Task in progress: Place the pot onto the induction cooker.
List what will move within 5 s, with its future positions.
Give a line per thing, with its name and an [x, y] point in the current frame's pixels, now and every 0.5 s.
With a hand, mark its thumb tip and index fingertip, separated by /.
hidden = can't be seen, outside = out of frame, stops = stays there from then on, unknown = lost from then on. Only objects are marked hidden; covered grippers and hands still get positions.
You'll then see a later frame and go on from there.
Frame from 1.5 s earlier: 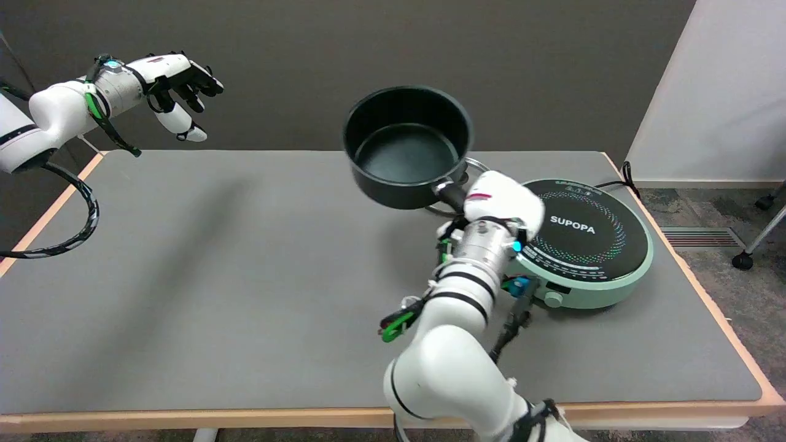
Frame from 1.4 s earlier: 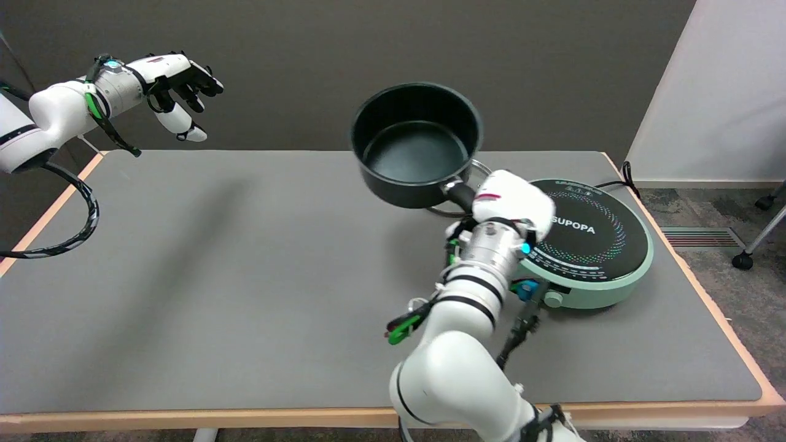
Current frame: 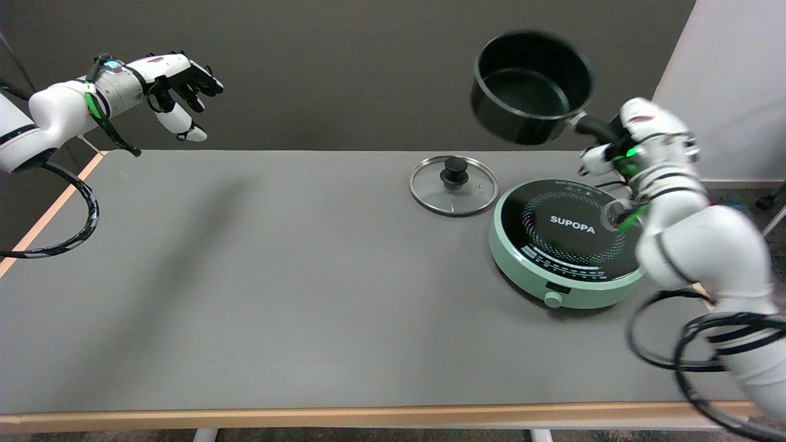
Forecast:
black saucepan: [536, 90] [562, 63] [588, 36] [585, 65] [593, 112] [600, 166] [599, 193] [596, 209] [593, 208] stops
right robot hand: [585, 157]/[597, 142] [615, 129]/[627, 114] [646, 101]/[657, 85] [652, 124]/[662, 109] [669, 165]/[679, 151] [690, 214]/[699, 200] [691, 236]/[701, 224] [687, 248]/[698, 238] [682, 246]/[693, 235] [677, 245]/[688, 233] [673, 245]/[683, 234]

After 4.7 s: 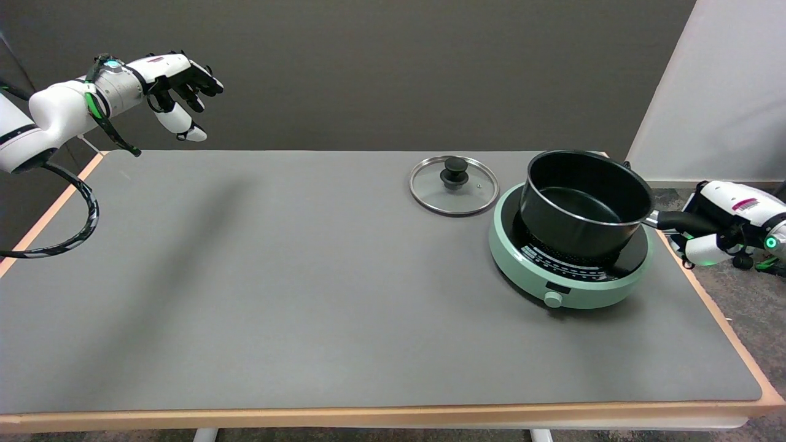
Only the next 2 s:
right robot hand: [675, 244]/[686, 232] [671, 246]/[681, 235] [673, 261]/[662, 213] [673, 257]/[661, 169] [672, 248]/[666, 121]

